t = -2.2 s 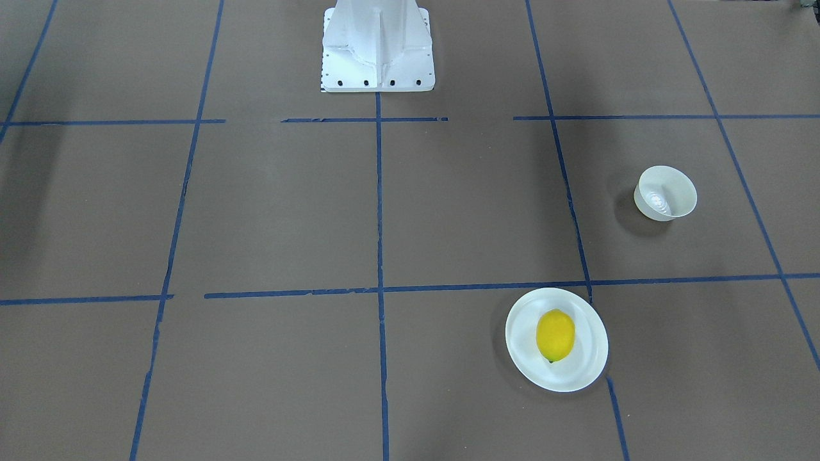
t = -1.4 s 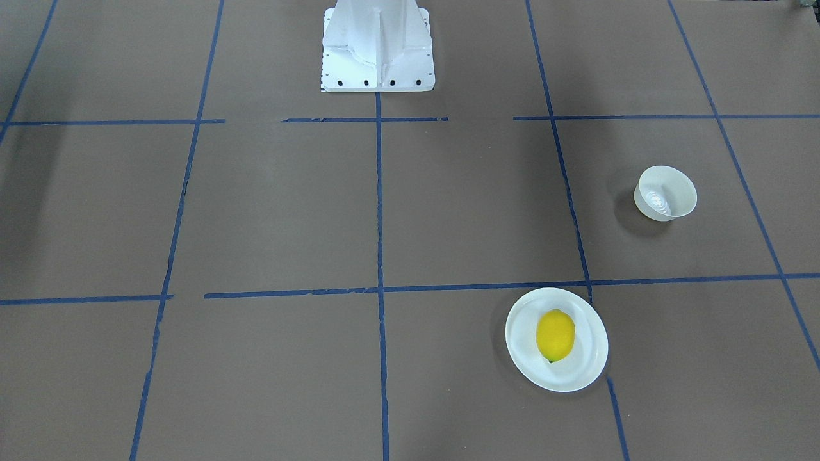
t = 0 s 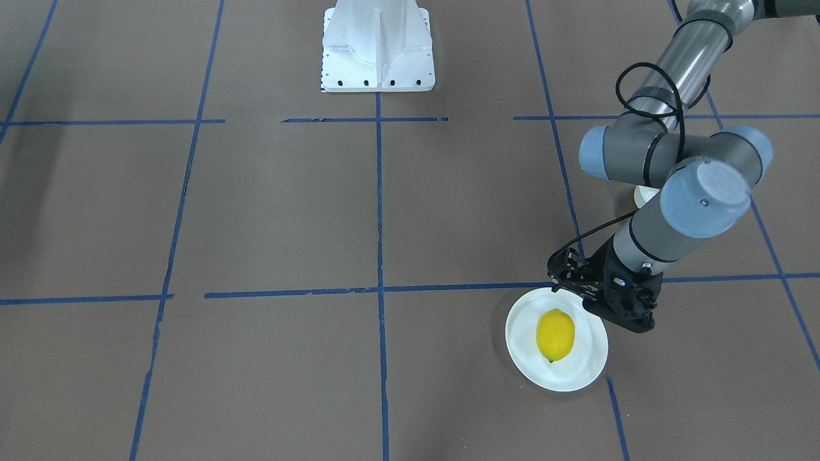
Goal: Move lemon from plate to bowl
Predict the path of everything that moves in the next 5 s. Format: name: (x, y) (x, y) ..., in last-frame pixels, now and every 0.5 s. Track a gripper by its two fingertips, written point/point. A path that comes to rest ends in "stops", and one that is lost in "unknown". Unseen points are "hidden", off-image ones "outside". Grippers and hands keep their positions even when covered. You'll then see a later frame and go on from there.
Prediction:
yellow lemon: (555, 336) (555, 338) (558, 338) (561, 337) (596, 293) (657, 213) (662, 203) (668, 193) stops
robot's left gripper: (604, 310)/(556, 289) (586, 339)/(538, 322) (578, 347)/(530, 331) (569, 344)/(530, 330) (604, 309)/(568, 296) (669, 215)/(636, 206) (684, 193)/(653, 187) (679, 188)/(649, 183) (675, 190)/(646, 184) stops

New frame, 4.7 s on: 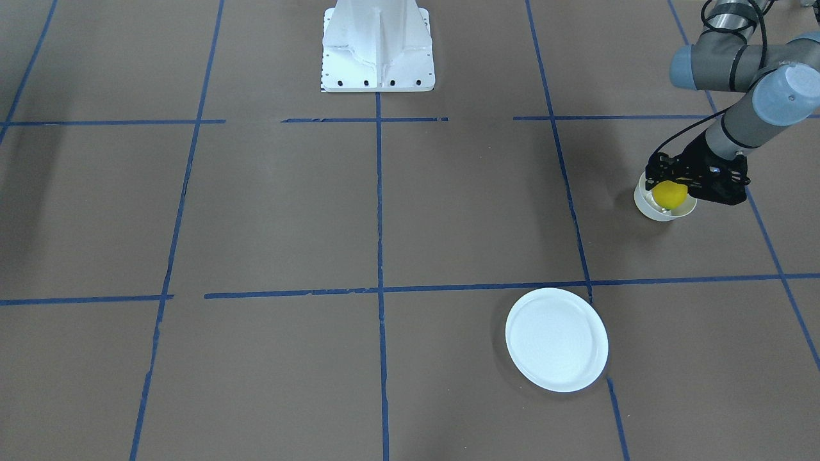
robot's left gripper: (675, 194)/(646, 189) (674, 195)/(645, 189) (678, 194)/(644, 187) (724, 180)/(680, 169) outside/(801, 151) outside outside outside outside stops

